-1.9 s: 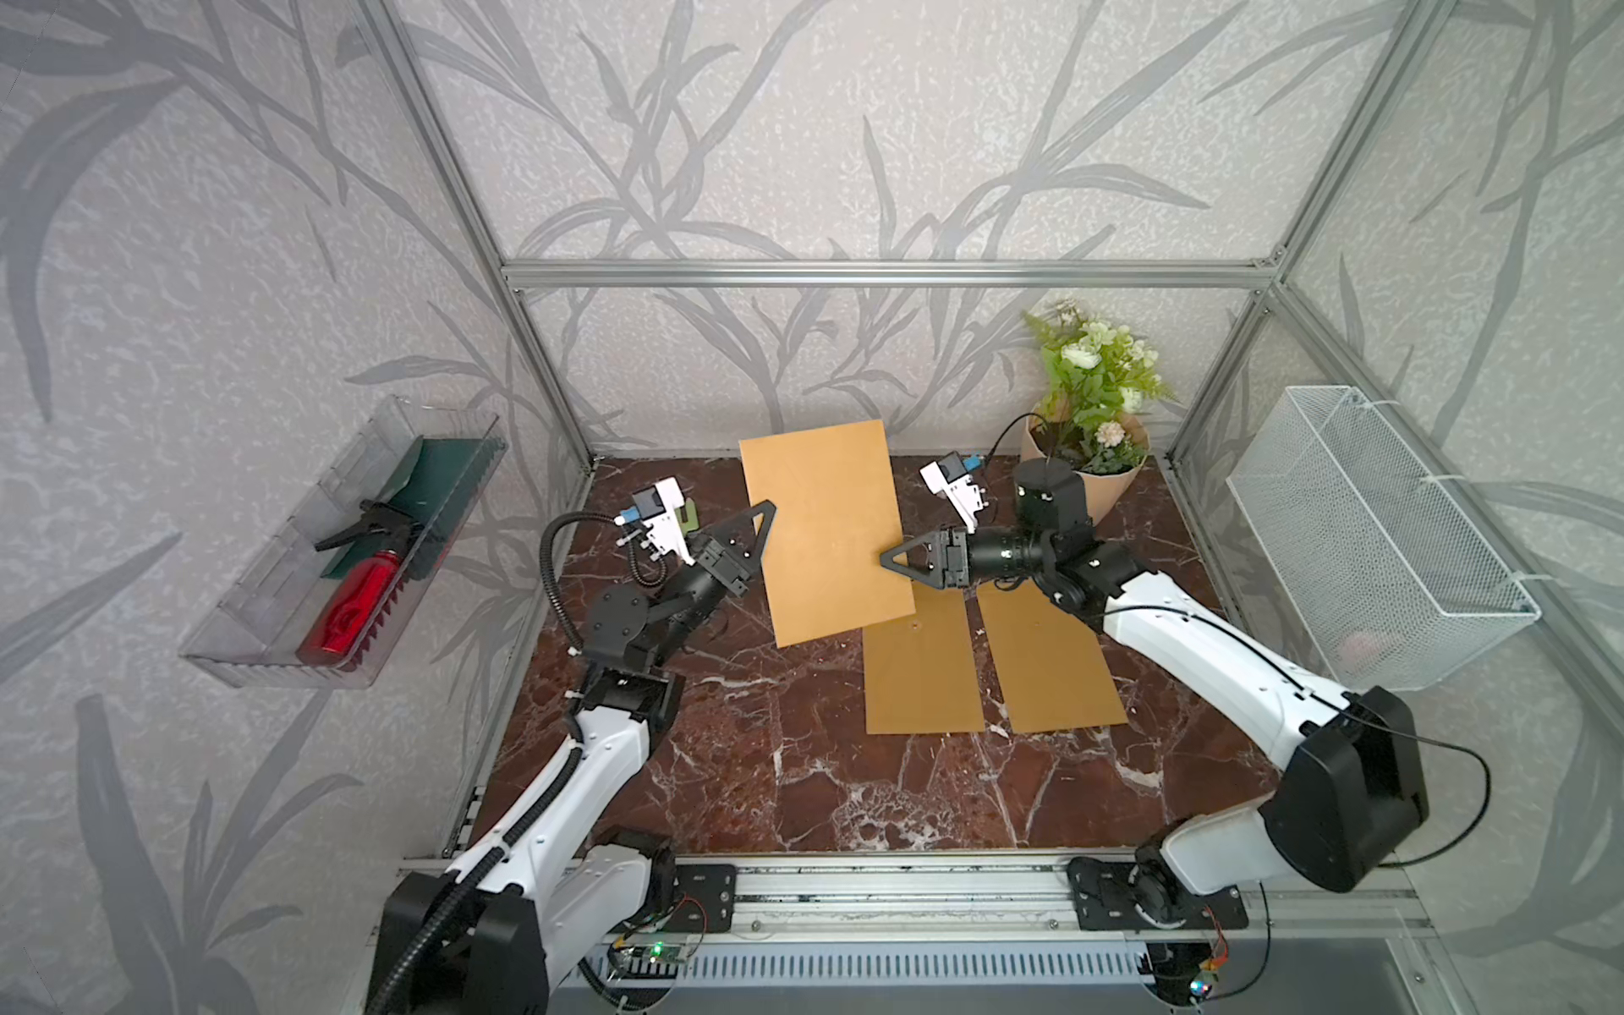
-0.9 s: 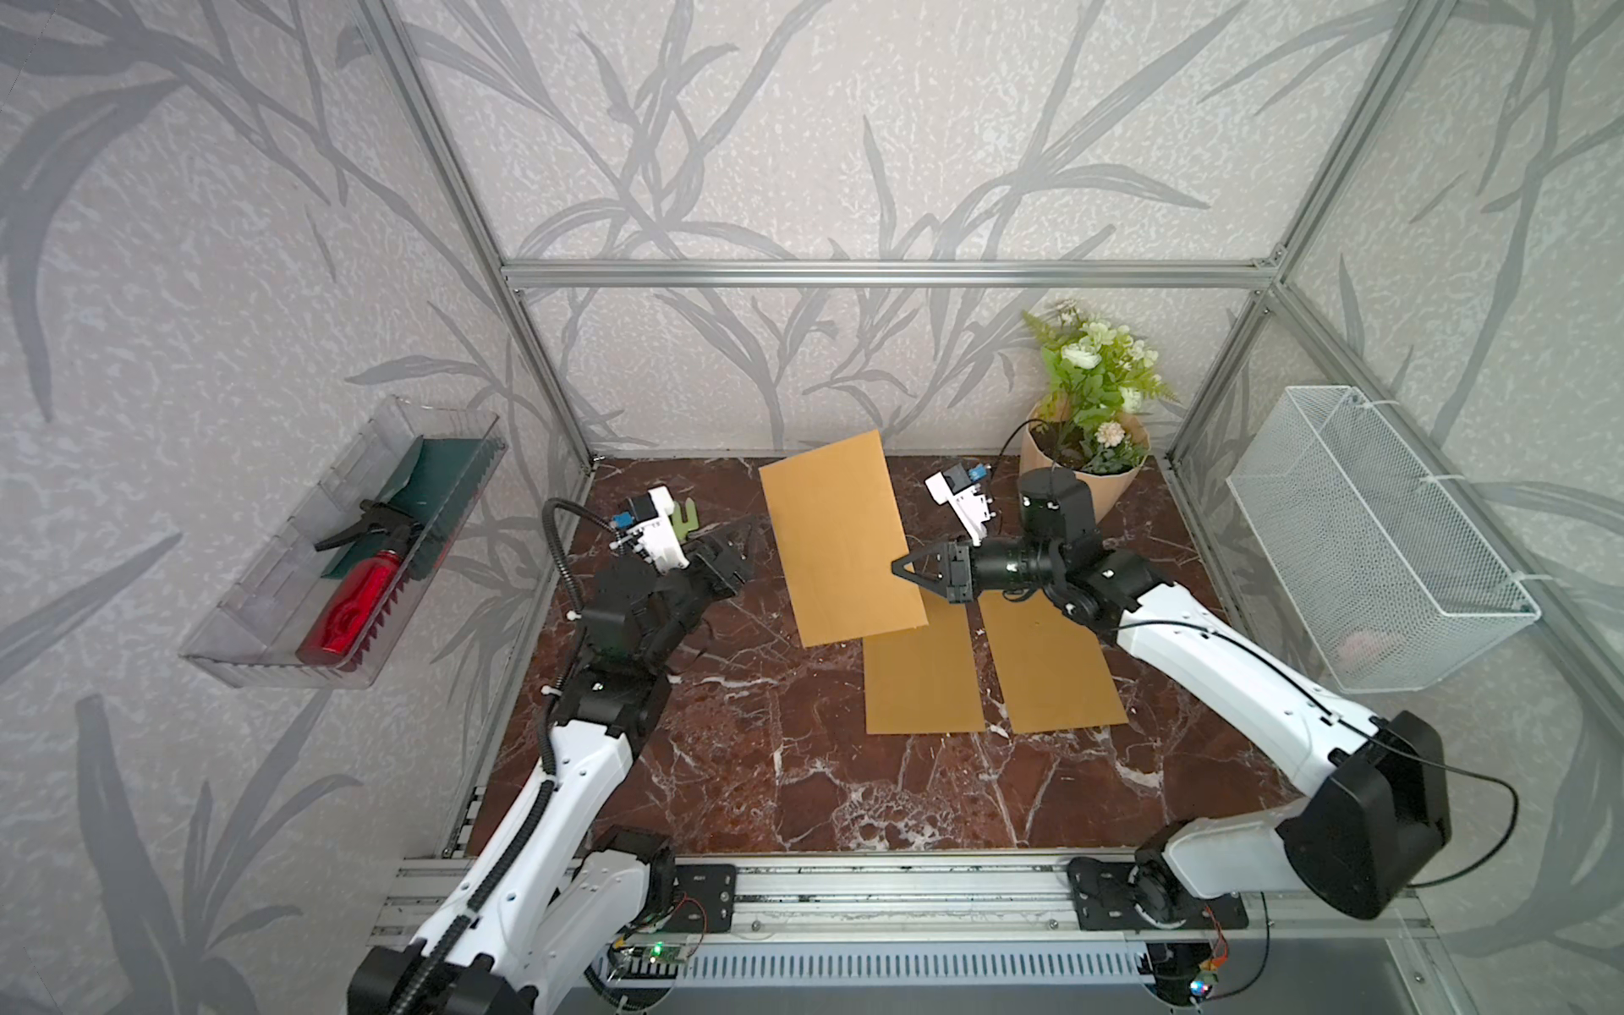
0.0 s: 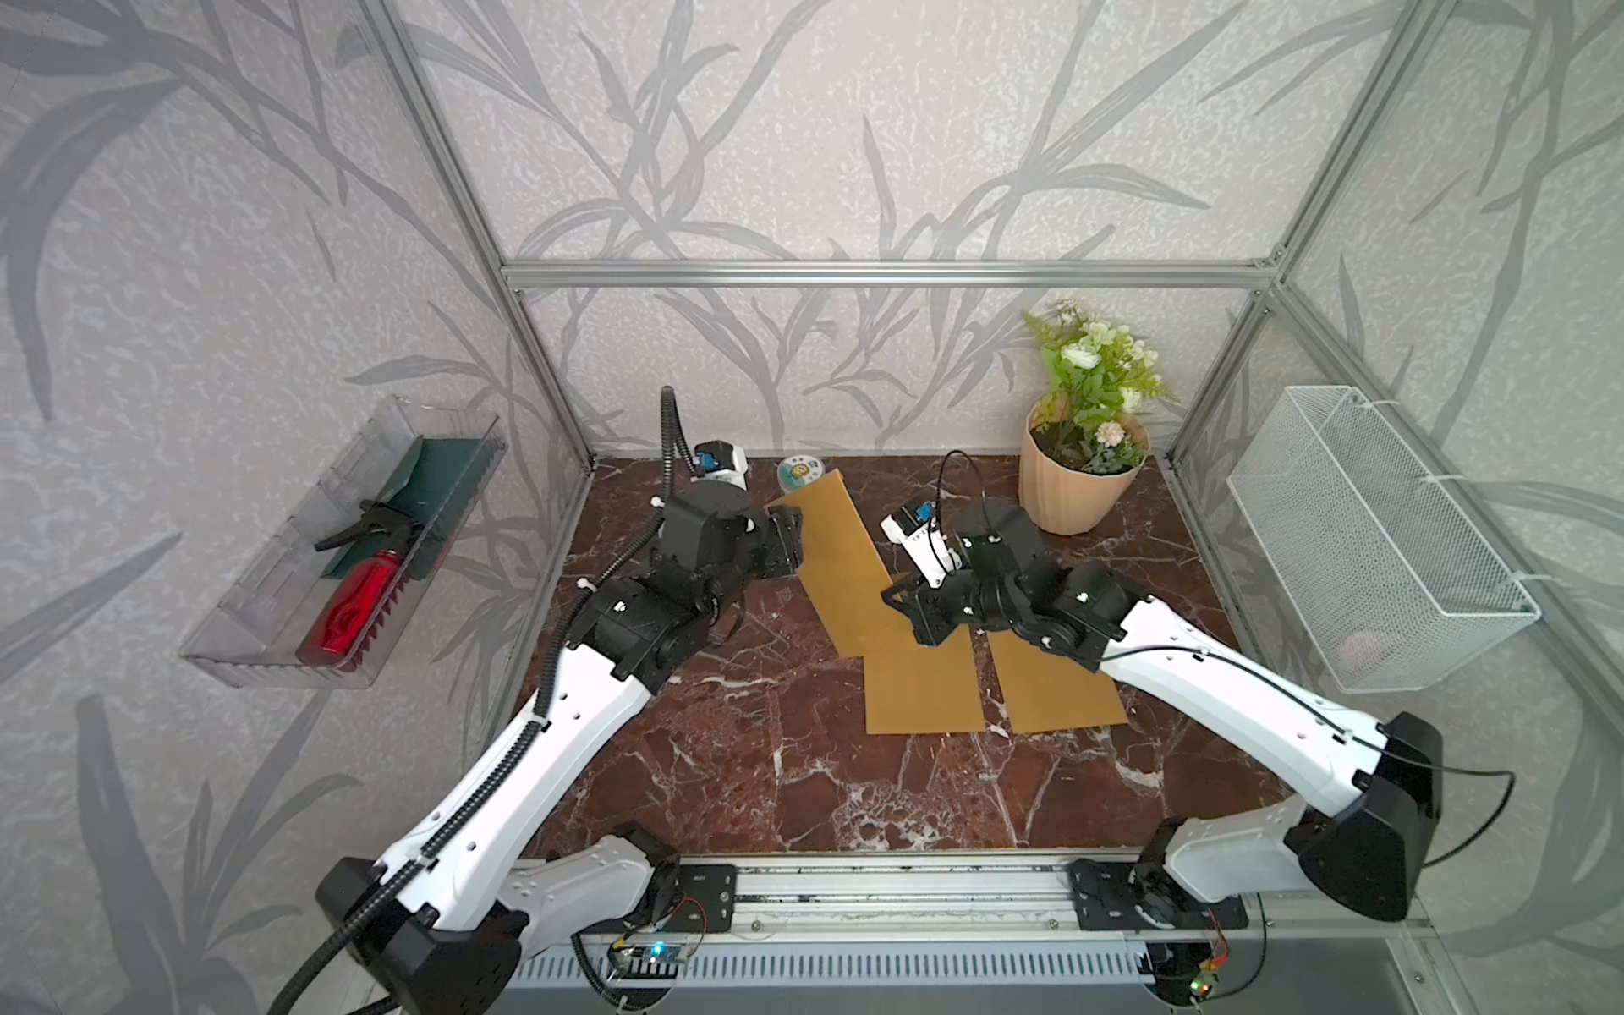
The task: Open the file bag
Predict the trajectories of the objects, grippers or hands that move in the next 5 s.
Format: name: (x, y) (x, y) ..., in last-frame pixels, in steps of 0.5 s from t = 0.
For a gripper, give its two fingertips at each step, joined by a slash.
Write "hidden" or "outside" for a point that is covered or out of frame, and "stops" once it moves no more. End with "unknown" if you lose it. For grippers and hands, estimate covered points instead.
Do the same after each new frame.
brown paper file bag: (845, 563) (840, 563) (840, 548) (837, 535) (832, 525) (815, 510) (822, 513) (864, 535) (892, 555) (901, 558) (913, 546)
robot's left gripper: (753, 520)/(795, 513) (787, 506)/(831, 502) (794, 503)/(837, 499) (803, 502)/(830, 499) (816, 491)/(818, 491) (794, 475)/(795, 475) (792, 495)/(793, 495) (826, 514)/(827, 514) (841, 527)/(842, 527) (845, 529)/(845, 529) (851, 516)/(851, 516)
robot's right gripper: (884, 597)/(886, 596) (872, 592)/(873, 590) (866, 577)/(867, 576) (868, 575)/(870, 574) (864, 570)/(869, 566) (844, 604)/(873, 577) (887, 590)/(916, 569) (928, 549)/(953, 536) (948, 527)/(969, 516) stops

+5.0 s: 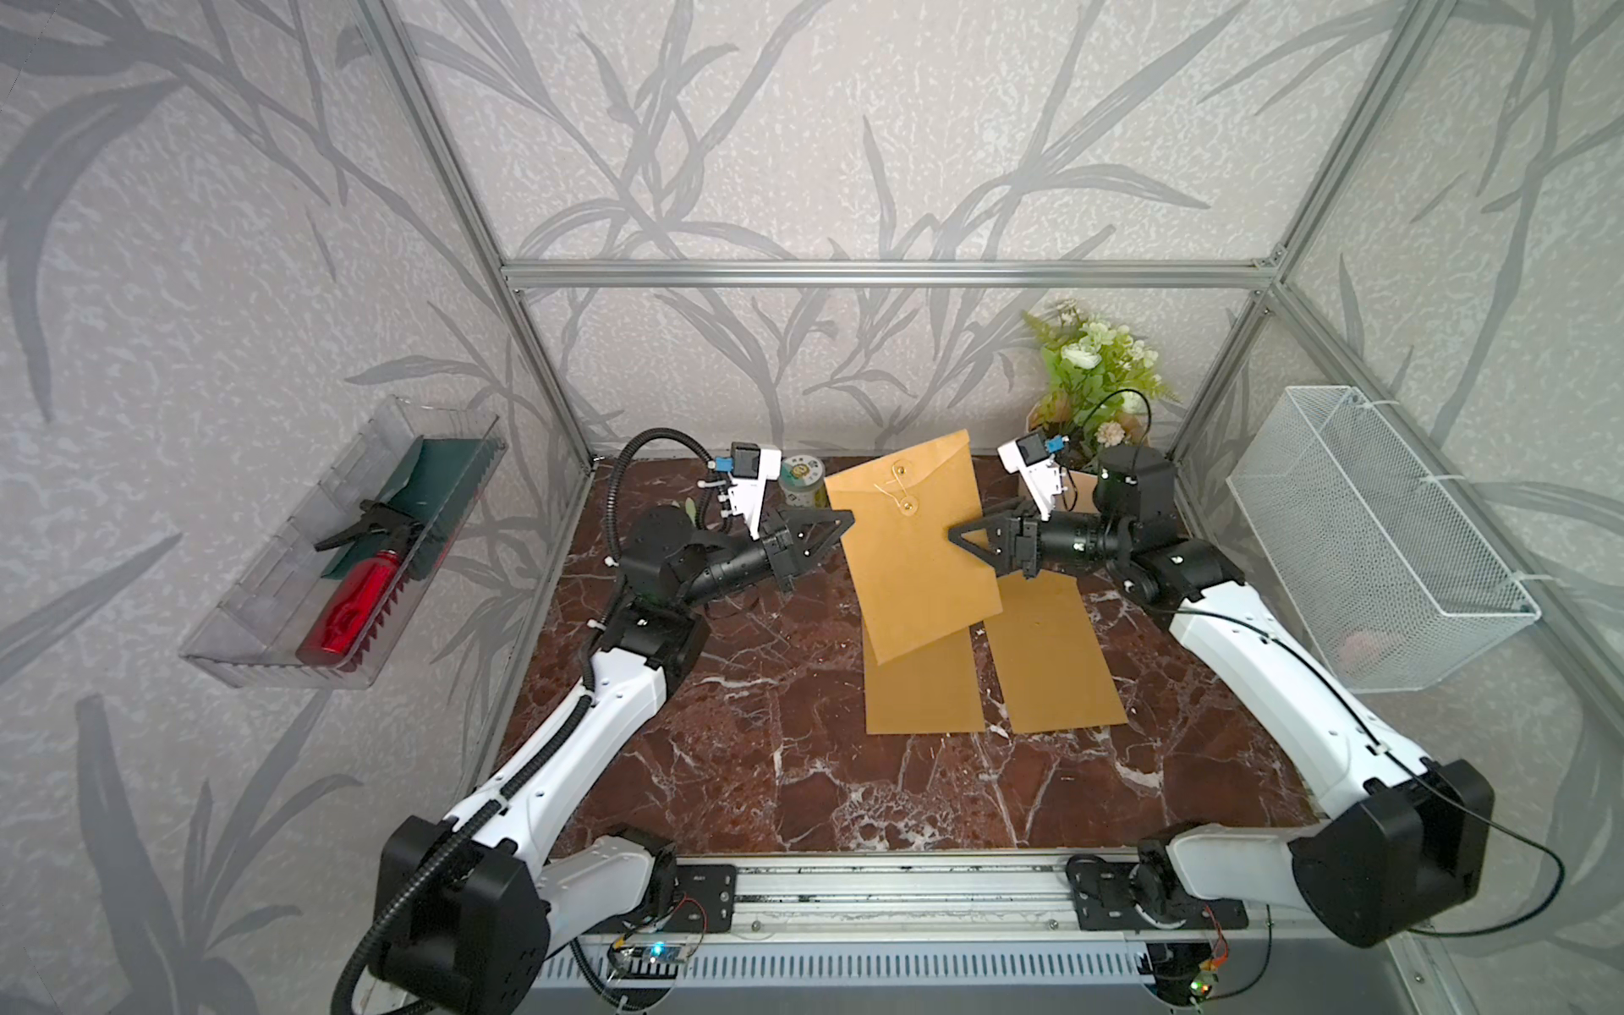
brown paper file bag: (913, 546) (916, 546) (908, 540) (908, 531) (906, 533) (891, 540) (866, 557) (869, 572) stops
robot's right gripper: (948, 534)/(959, 524) (957, 531)/(958, 531) (955, 526)/(956, 526) (955, 519)/(955, 519) (950, 522)/(950, 521) (951, 534)/(959, 527) (916, 553)/(932, 534) (878, 546)/(895, 527) (867, 534)/(883, 518) stops

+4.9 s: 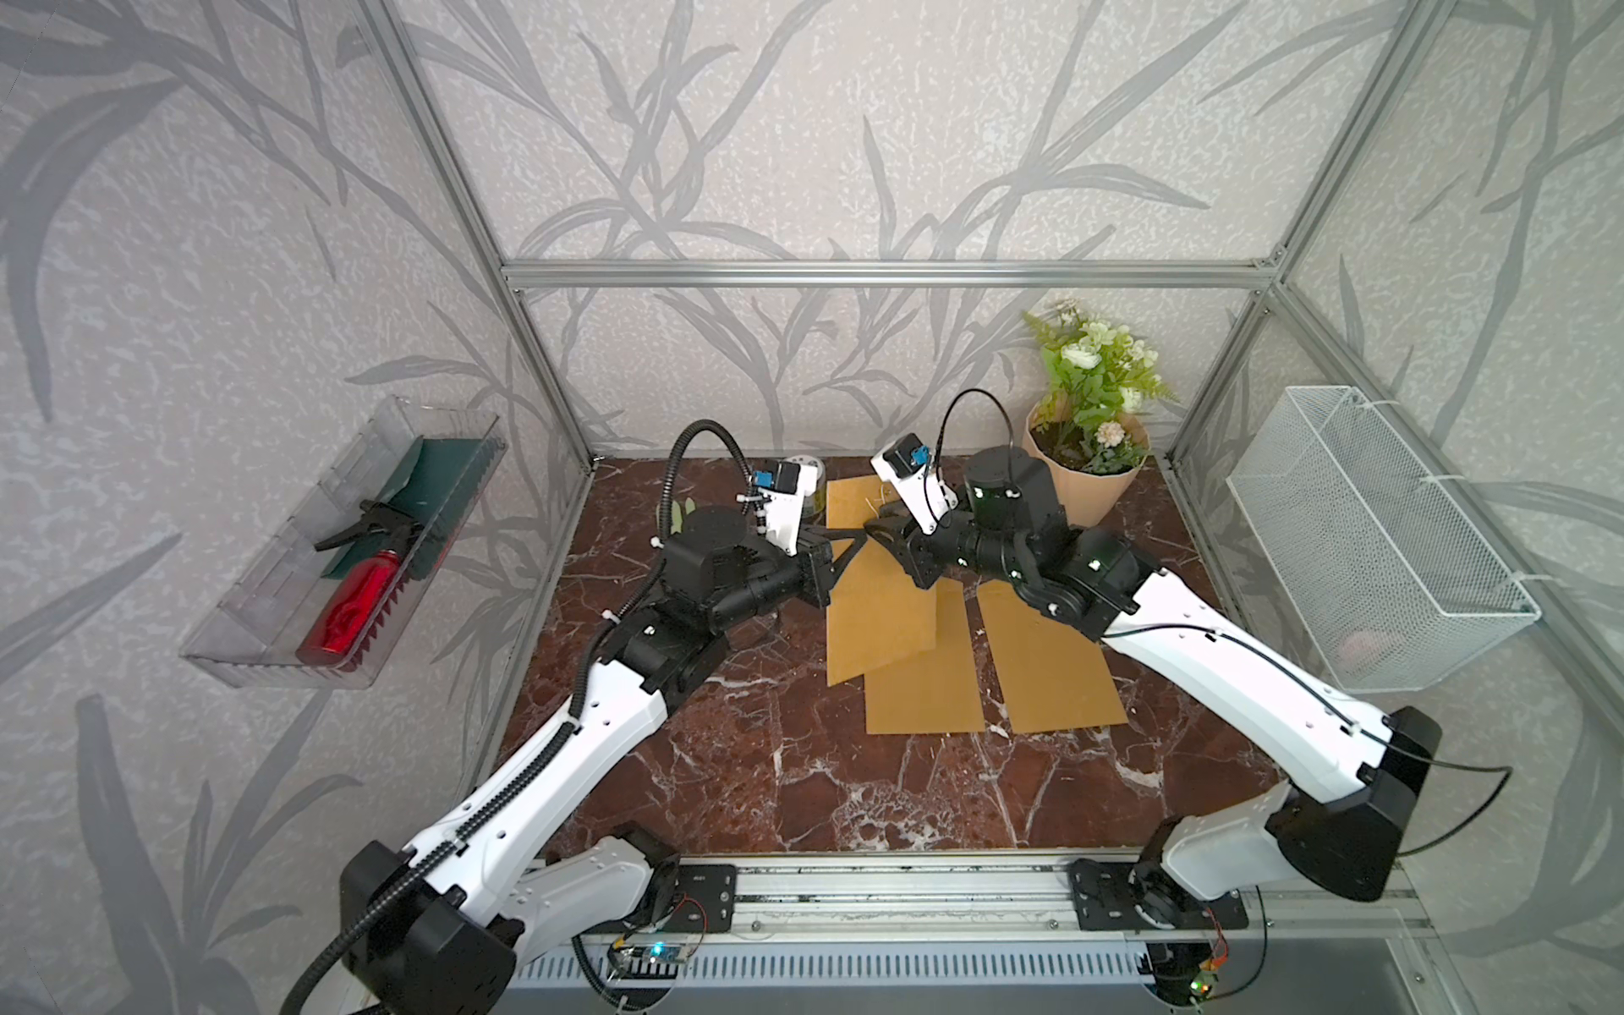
robot's right gripper: (866, 527)/(881, 512) (864, 520)/(878, 506) (866, 516)/(874, 508) (865, 515)/(869, 511) (865, 522)/(866, 520) (870, 539)/(871, 537) (877, 540)/(878, 538) (889, 530)/(890, 529) (895, 526)/(897, 525) stops

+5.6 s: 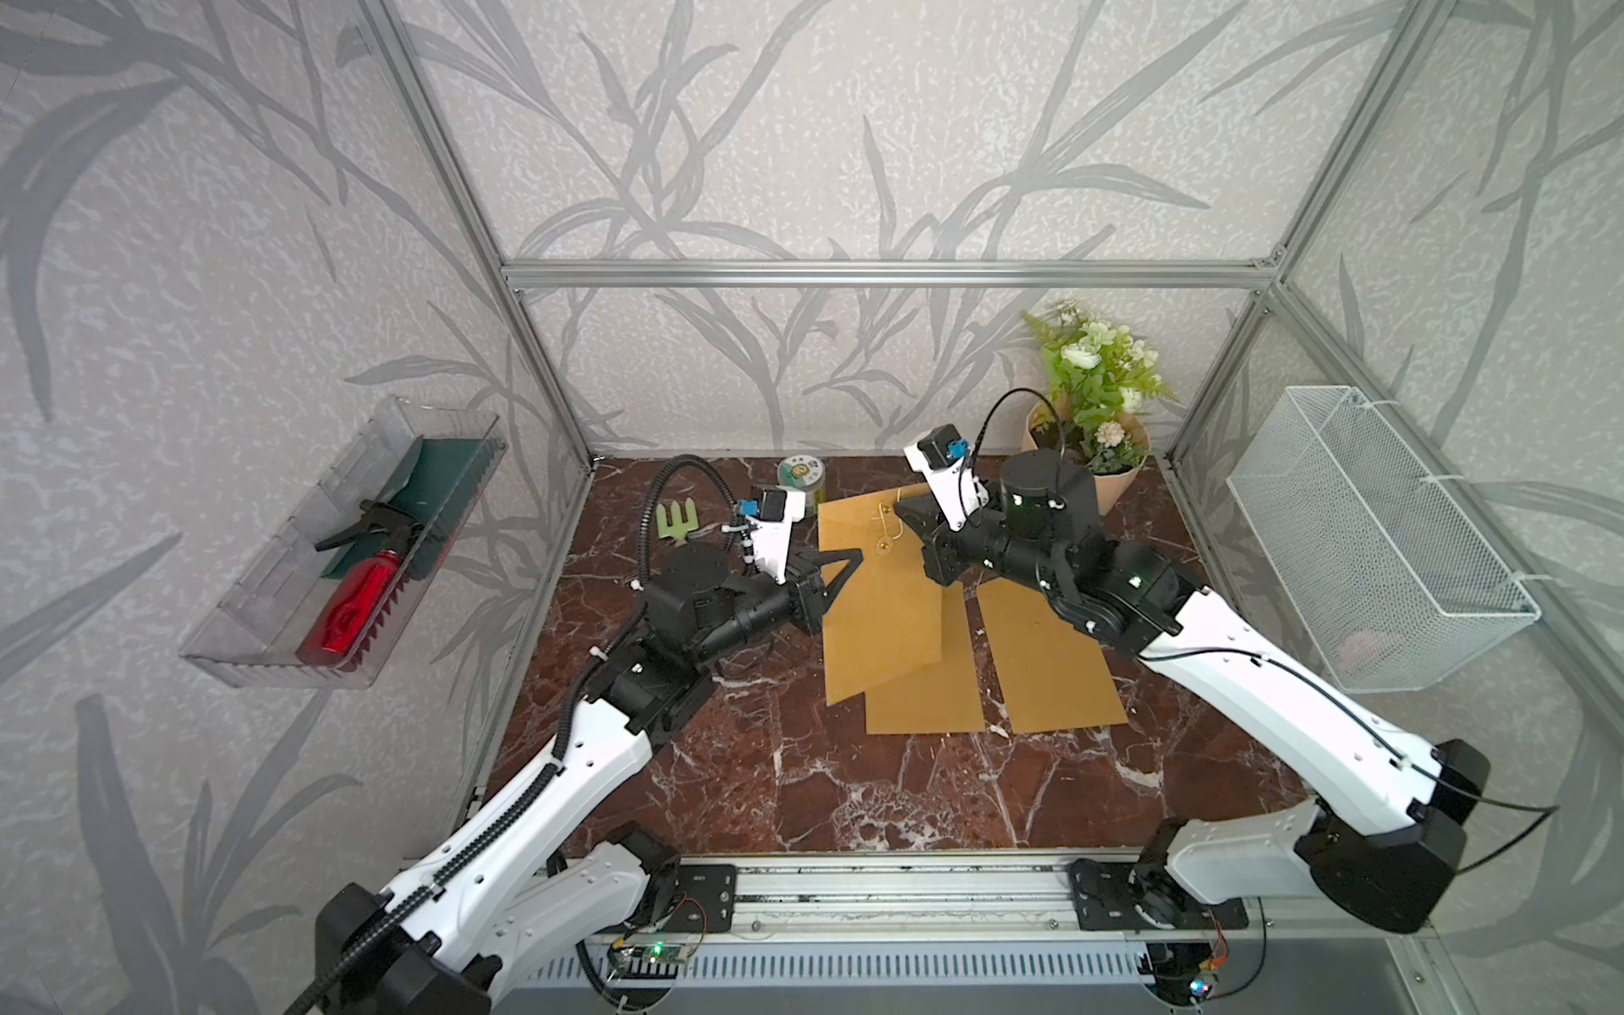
brown paper file bag: (878, 591) (886, 596) (886, 596) (884, 588) (882, 580) (879, 571) (875, 562) (872, 555) stops
robot's left gripper: (860, 555)/(860, 555) (865, 560)/(866, 560) (866, 559)/(866, 559) (866, 557)/(867, 557) (863, 550)/(864, 550) (856, 536)/(857, 536) (851, 528)/(852, 528) stops
robot's right gripper: (895, 508)/(897, 506) (880, 512)/(882, 511) (867, 517)/(869, 515) (854, 515)/(855, 514) (846, 518)/(847, 517) (849, 531)/(850, 530) (856, 545)/(858, 543) (860, 550)/(862, 549) (862, 555)/(863, 553) (869, 558)/(870, 557) (878, 559)/(879, 558)

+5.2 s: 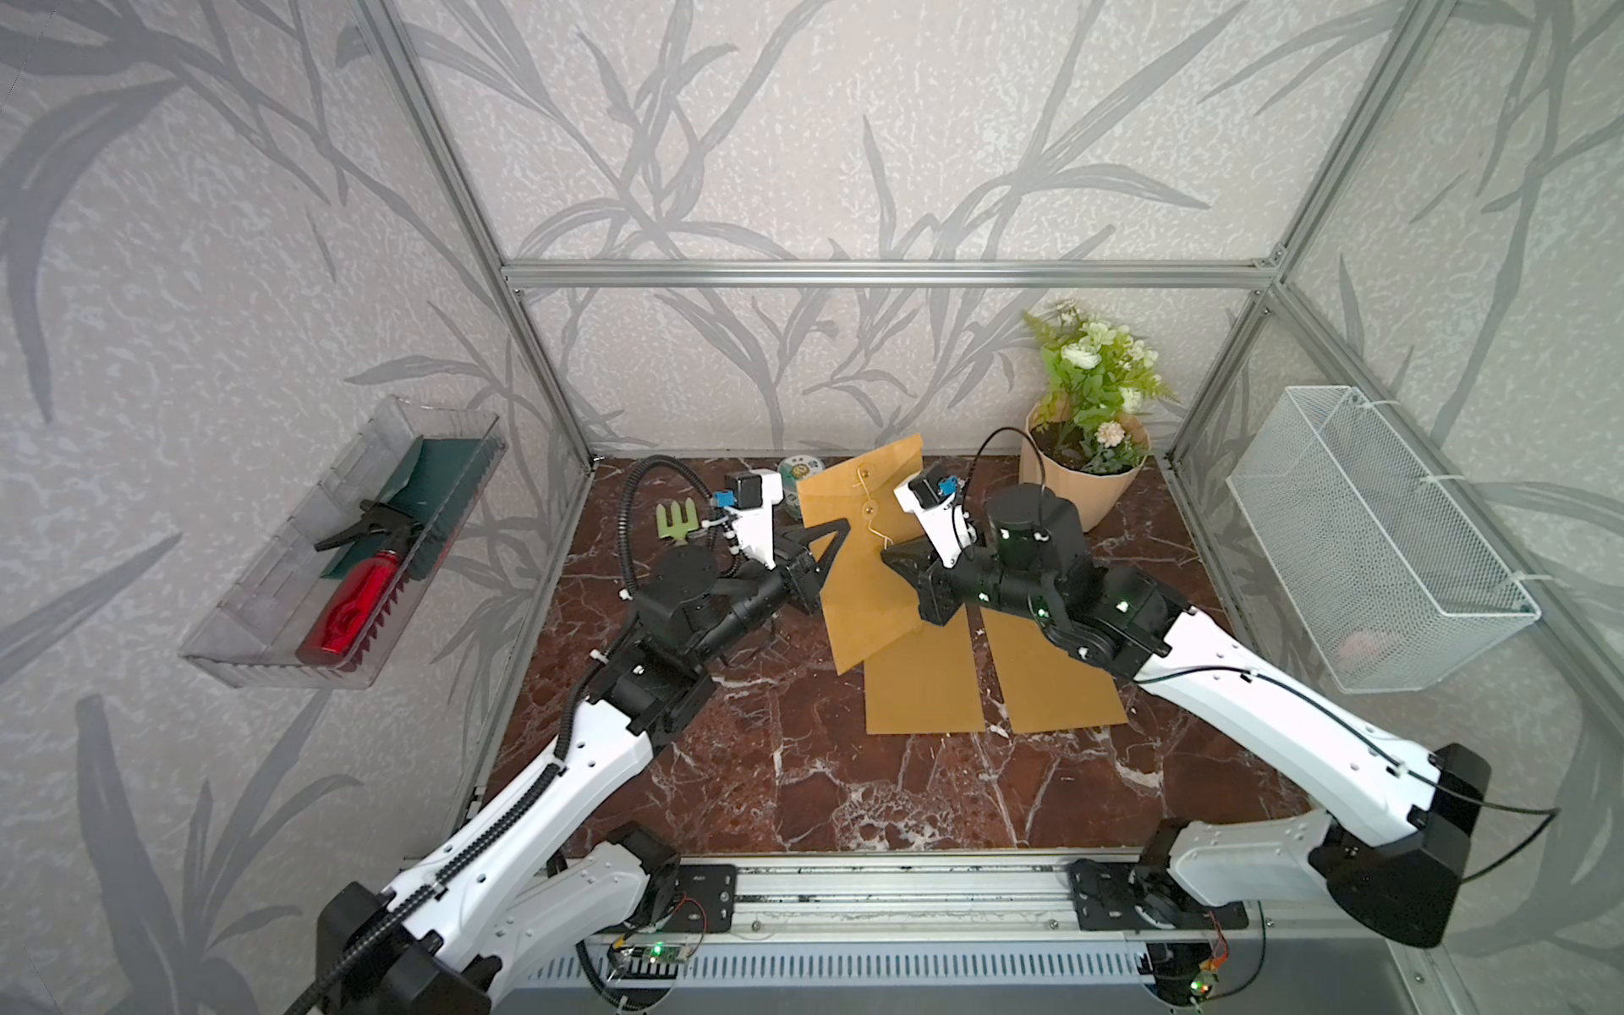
brown paper file bag: (865, 548) (865, 548) (867, 550) (869, 554) (872, 564) (875, 580) (877, 595) stops
robot's left gripper: (845, 523)/(846, 523) (843, 524)/(844, 524) (843, 525)/(844, 525) (845, 527)/(845, 527) (846, 532)/(847, 533) (851, 553)/(852, 553) (856, 567)/(856, 567) stops
robot's right gripper: (883, 556)/(885, 554) (902, 549)/(903, 548) (921, 537)/(922, 536) (930, 526)/(931, 525) (940, 512)/(941, 511) (946, 499)/(947, 498) (947, 492)/(948, 491) (931, 497)/(933, 496) (898, 484)/(899, 483) (846, 497)/(847, 495) (822, 507)/(823, 506)

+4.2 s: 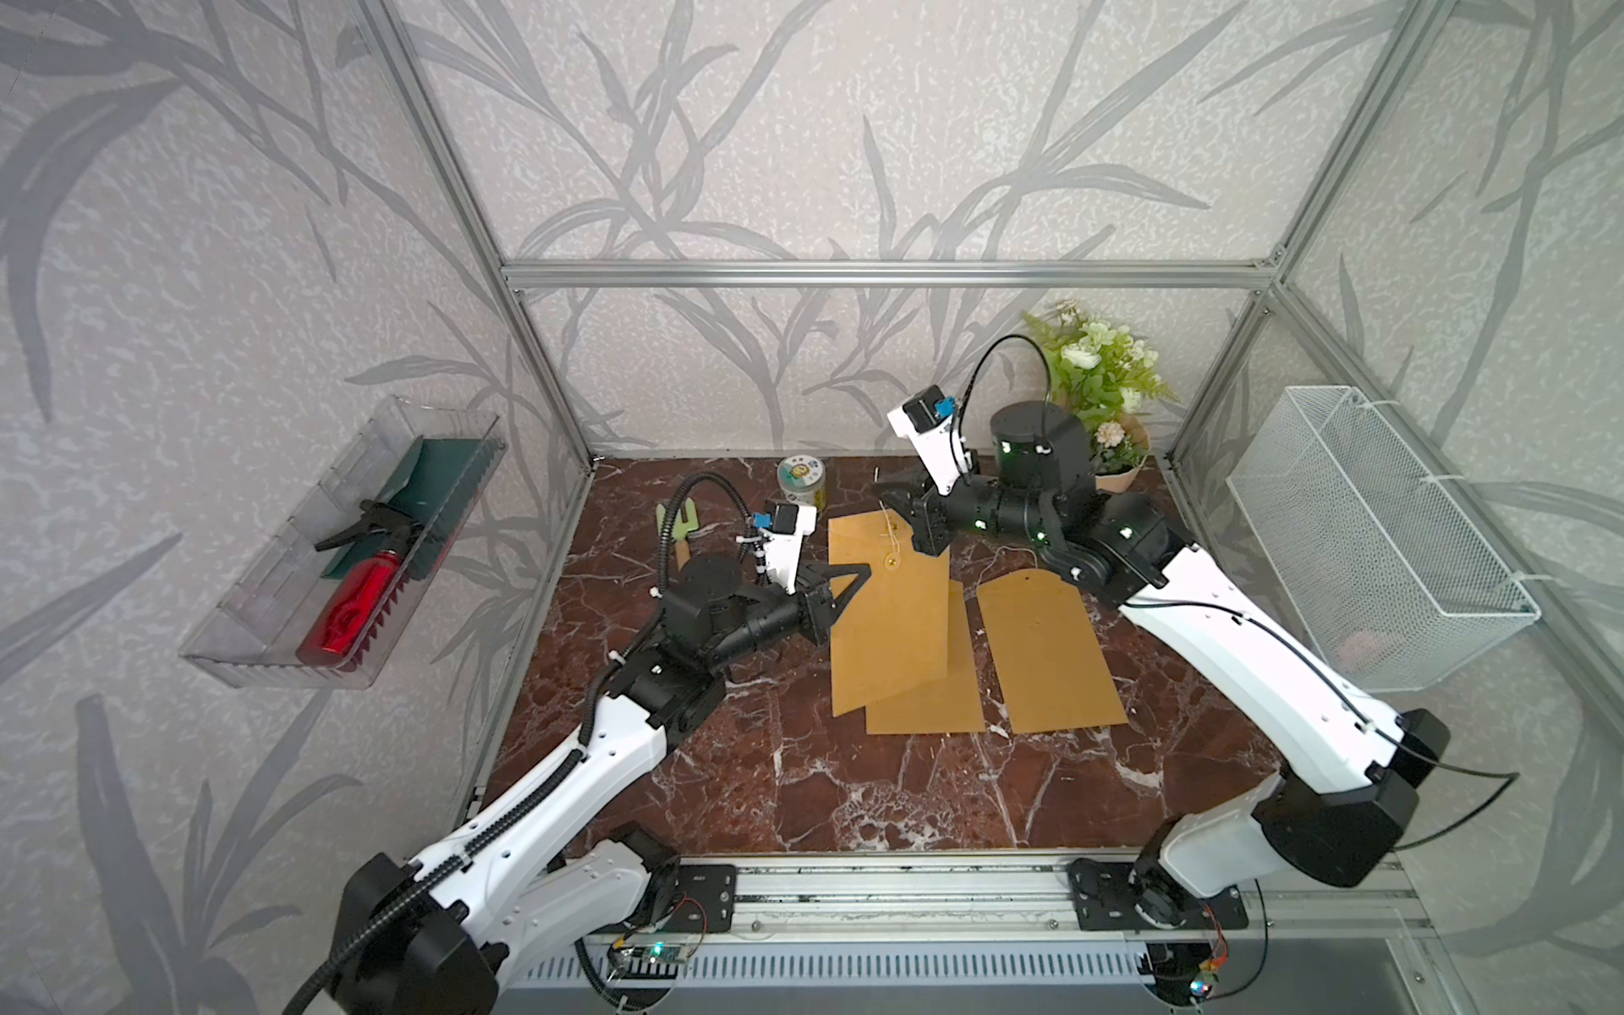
brown paper file bag: (888, 606) (888, 604) (884, 596) (878, 580) (875, 571) (871, 560) (870, 556) (870, 554) stops
robot's left gripper: (868, 570)/(869, 570) (868, 567)/(868, 567) (861, 556)/(861, 556) (854, 544)/(855, 544) (852, 540)/(852, 540) (850, 532)/(850, 532) (848, 529)/(849, 529) (846, 526)/(846, 527) stops
robot's right gripper: (873, 489)/(874, 488) (833, 499)/(834, 497) (820, 511)/(821, 509) (844, 537)/(845, 536) (859, 547)/(861, 546) (868, 562)/(869, 560) (875, 568)/(877, 567) (893, 566)/(894, 565) (905, 561)/(907, 559) (918, 556)/(919, 555) (918, 563)/(920, 562)

